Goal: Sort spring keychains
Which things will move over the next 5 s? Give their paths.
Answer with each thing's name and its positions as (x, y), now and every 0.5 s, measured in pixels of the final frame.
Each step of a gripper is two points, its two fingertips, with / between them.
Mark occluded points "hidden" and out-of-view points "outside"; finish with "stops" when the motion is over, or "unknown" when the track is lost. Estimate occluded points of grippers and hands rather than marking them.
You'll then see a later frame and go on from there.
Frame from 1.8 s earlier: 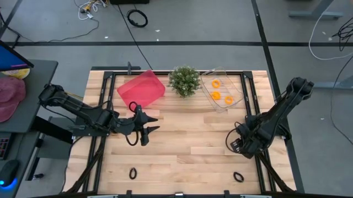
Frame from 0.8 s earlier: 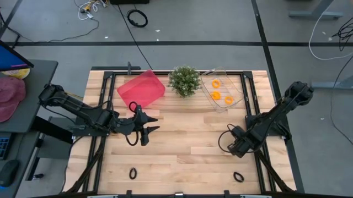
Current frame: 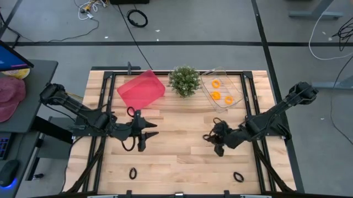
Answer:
black spring keychain: (207, 137) (194, 139) (190, 141) (189, 144) (189, 145) (189, 146) (189, 146) (184, 142) (167, 126) (151, 105) hidden
robot's left gripper: (157, 126)/(158, 133) (161, 135)/(162, 142) (166, 131)/(166, 139) (177, 137)/(176, 144) (188, 143)/(186, 151) (195, 143)/(193, 149) (193, 147)/(193, 148) (189, 140)/(189, 141) (168, 126)/(168, 126) (153, 105)/(153, 105) (143, 90)/(144, 91)
robot's right gripper: (208, 140)/(208, 140) (196, 142)/(196, 142) (195, 142)/(195, 142) (193, 146)/(193, 146) (193, 146)/(193, 146) (193, 147)/(193, 147) (194, 147)/(193, 147) (193, 146)/(190, 141) (189, 136)/(187, 130) (187, 129)/(186, 123) (186, 123)/(185, 117)

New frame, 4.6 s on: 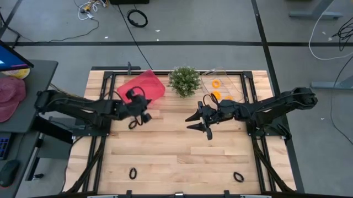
black spring keychain: (148, 101) hidden hidden hidden hidden (141, 97) stops
robot's left gripper: (151, 101)/(151, 102) (142, 89)/(143, 90) (140, 87)/(142, 89) (139, 87)/(143, 90) (148, 96)/(151, 99) (152, 105)/(154, 109) (153, 109)/(155, 113) (153, 106)/(155, 110) stops
robot's right gripper: (187, 127)/(186, 121) (186, 122)/(185, 116) (186, 120)/(185, 114) (186, 120)/(185, 114) (188, 129)/(187, 124) (198, 156)/(194, 150) (212, 170)/(210, 163) (225, 179)/(227, 174) (239, 174)/(243, 170) stops

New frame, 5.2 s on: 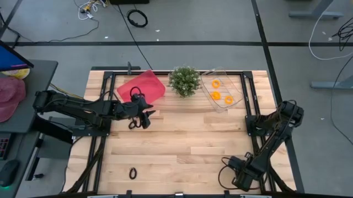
black spring keychain: hidden (214, 155) (190, 134) (186, 118) (185, 115) (182, 111) (180, 106) (178, 103) stops
robot's left gripper: (154, 106)/(156, 111) (154, 108)/(156, 112) (157, 113)/(158, 118) (160, 117)/(162, 122) (166, 112)/(167, 117) (168, 106)/(169, 112) (170, 103)/(171, 109) (177, 104)/(178, 110) (177, 102)/(179, 107) (177, 101)/(179, 105) (178, 103)/(178, 104)
robot's right gripper: (240, 172)/(240, 172) (216, 153)/(216, 153) (192, 132)/(192, 132) (188, 115)/(188, 115) (186, 111)/(186, 111) (182, 104)/(182, 104) (180, 100)/(180, 100) stops

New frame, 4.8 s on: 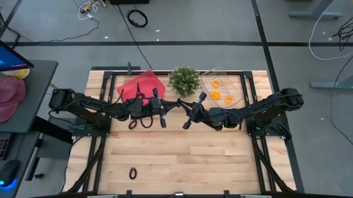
black spring keychain: (179, 103) (179, 103) (174, 98) (163, 92) (150, 84) (144, 82) (149, 87) (156, 91) stops
robot's left gripper: (178, 103)/(178, 104) (178, 103)/(178, 103) (172, 98)/(173, 98) (161, 90)/(161, 90) (149, 84)/(149, 84) (142, 82)/(143, 83) (140, 80)/(143, 83) (141, 80)/(144, 83) (141, 88)/(143, 92) (143, 99)/(145, 102) (146, 106)/(147, 110)
robot's right gripper: (179, 102)/(179, 102) (179, 103)/(179, 102) (179, 104)/(181, 100) (180, 106)/(186, 97) (180, 105)/(185, 98) (180, 105)/(185, 97) (180, 105)/(185, 98) (180, 105)/(185, 98) (182, 109)/(186, 101) (195, 119)/(195, 110) (196, 118)/(197, 110)

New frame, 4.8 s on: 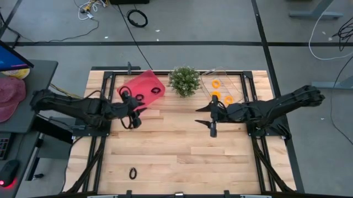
robot's left gripper: (145, 104)/(147, 108) (146, 109)/(147, 114) (145, 116)/(146, 120) (143, 129)/(143, 133) (143, 144)/(143, 149) (145, 154)/(144, 159) (143, 168)/(142, 173) (145, 196)/outside (142, 178)/(142, 184) (123, 168)/(126, 171) (132, 171)/(135, 175)
robot's right gripper: (195, 120)/(196, 111) (208, 116)/(208, 108) (222, 115)/(221, 107) (227, 117)/(225, 109) (221, 124)/(220, 116) stops

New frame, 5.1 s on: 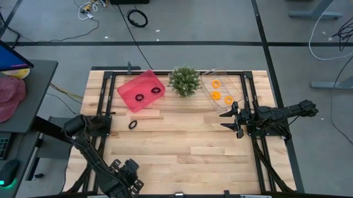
robot's left gripper: (132, 172)/(135, 175) (129, 172)/(132, 175) (127, 172)/(131, 175) (130, 173)/(130, 173) (132, 162)/(133, 162) (136, 149)/(136, 149) (146, 133)/(146, 134) (144, 114)/(144, 114) (132, 95)/(132, 95) (134, 84)/(134, 84) (135, 78)/(135, 79)

